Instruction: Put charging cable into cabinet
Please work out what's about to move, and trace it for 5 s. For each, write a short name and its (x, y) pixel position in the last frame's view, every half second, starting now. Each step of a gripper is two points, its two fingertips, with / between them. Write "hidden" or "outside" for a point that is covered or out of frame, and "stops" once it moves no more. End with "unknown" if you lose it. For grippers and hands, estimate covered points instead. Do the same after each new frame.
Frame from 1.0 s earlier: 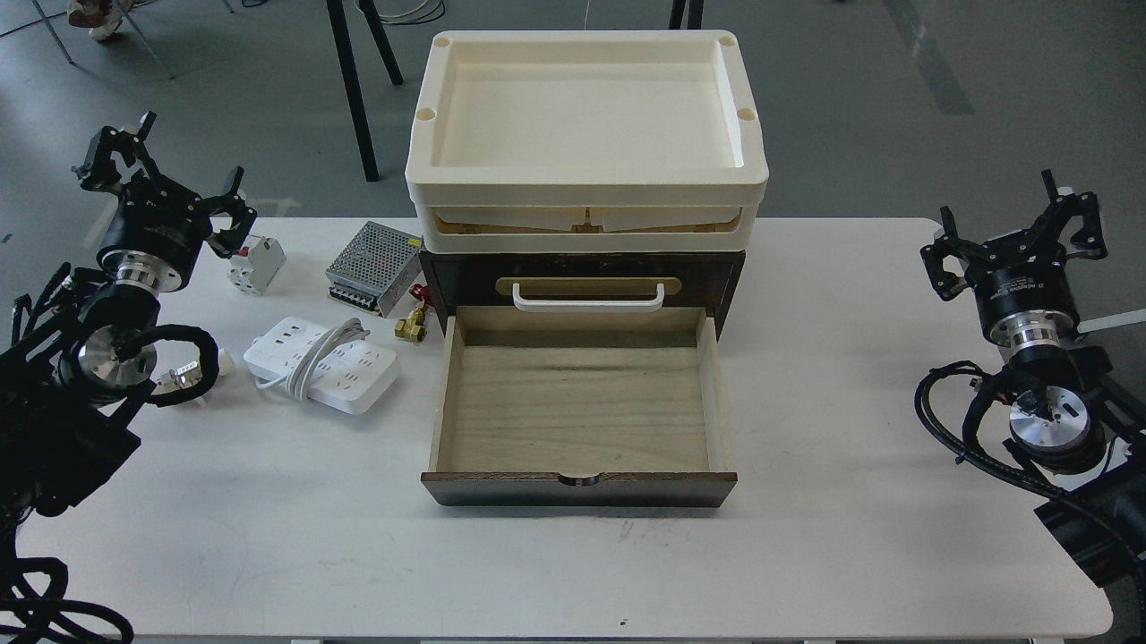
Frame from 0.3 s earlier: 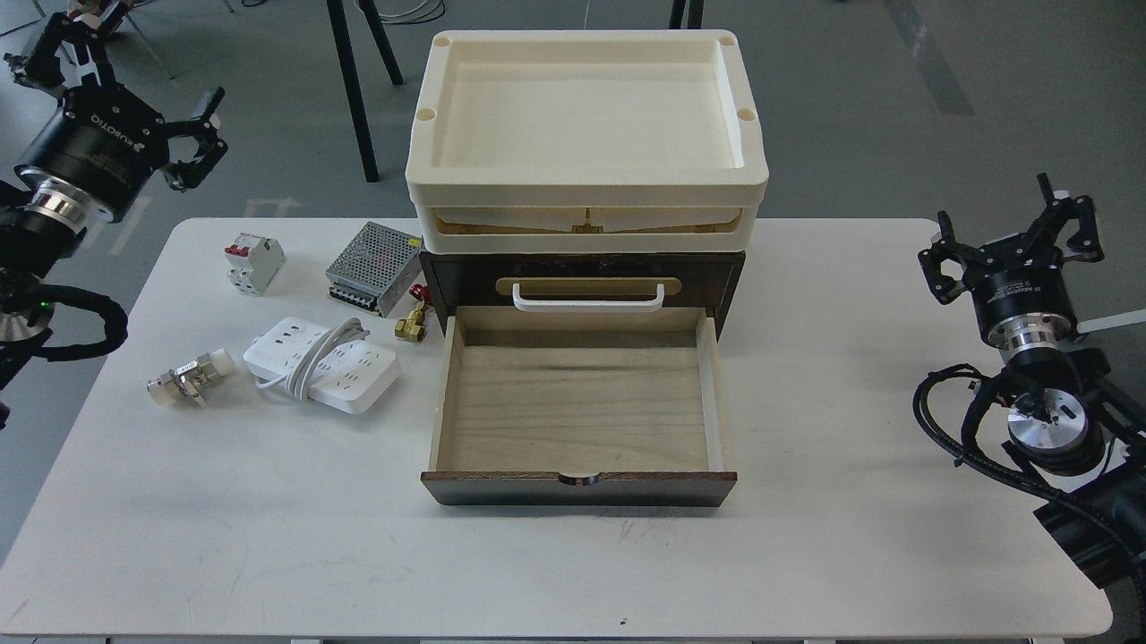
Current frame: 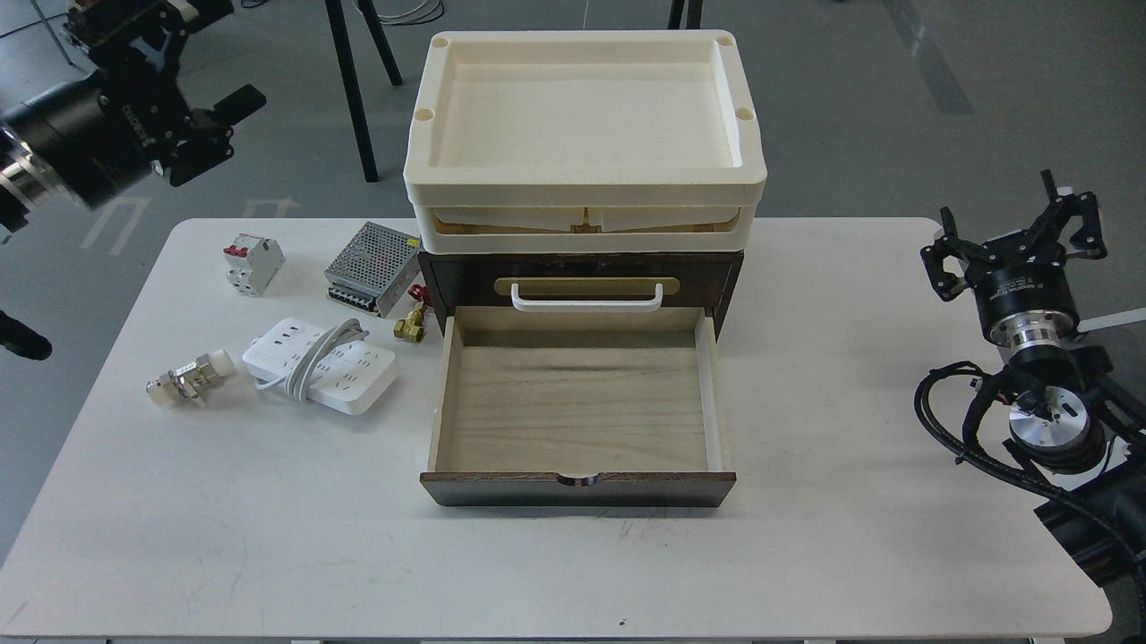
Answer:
white power strip with wrapped cable: (321, 365) (321, 365) (321, 365) (321, 365) (319, 339) (286, 193) (379, 69) (642, 287) (676, 391) (589, 393) (562, 406)
robot's left gripper: (237, 43)/(259, 122) (357, 264)/(305, 241) (354, 335)/(310, 304) (330, 345)/(318, 337) (326, 336)/(325, 335) (250, 183)/(247, 181) outside (711, 260)/(709, 255) (636, 355)/(634, 352) (590, 386)/(587, 381) (552, 374)/(527, 344)

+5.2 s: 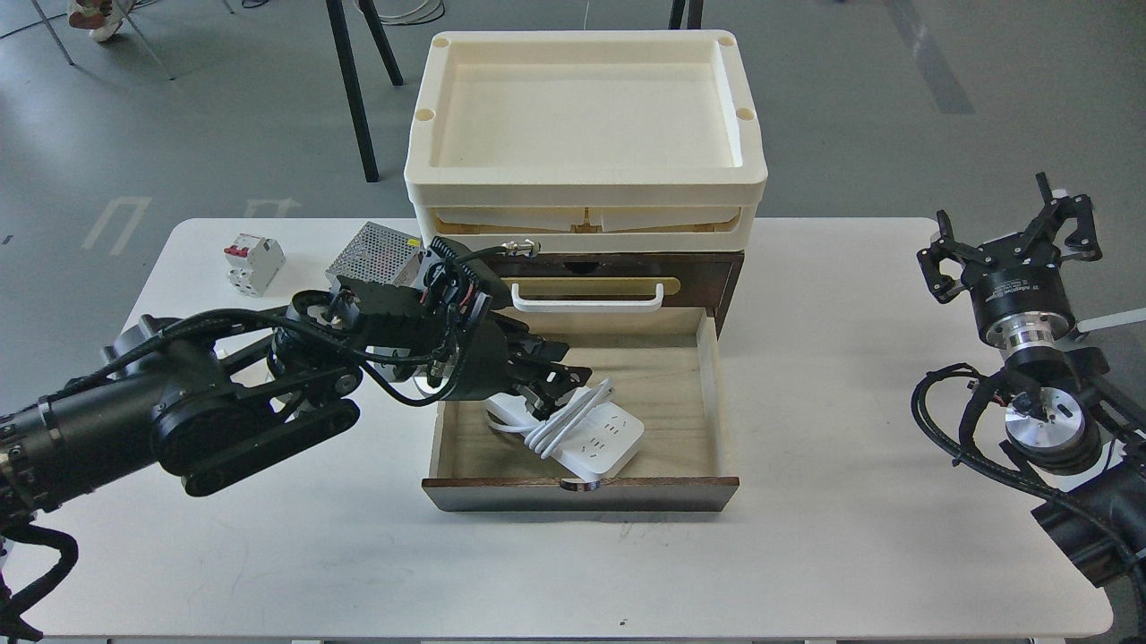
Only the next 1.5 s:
robot's left gripper: (563, 385)/(528, 343) (642, 103)/(609, 145) outside (198, 154)/(278, 198)

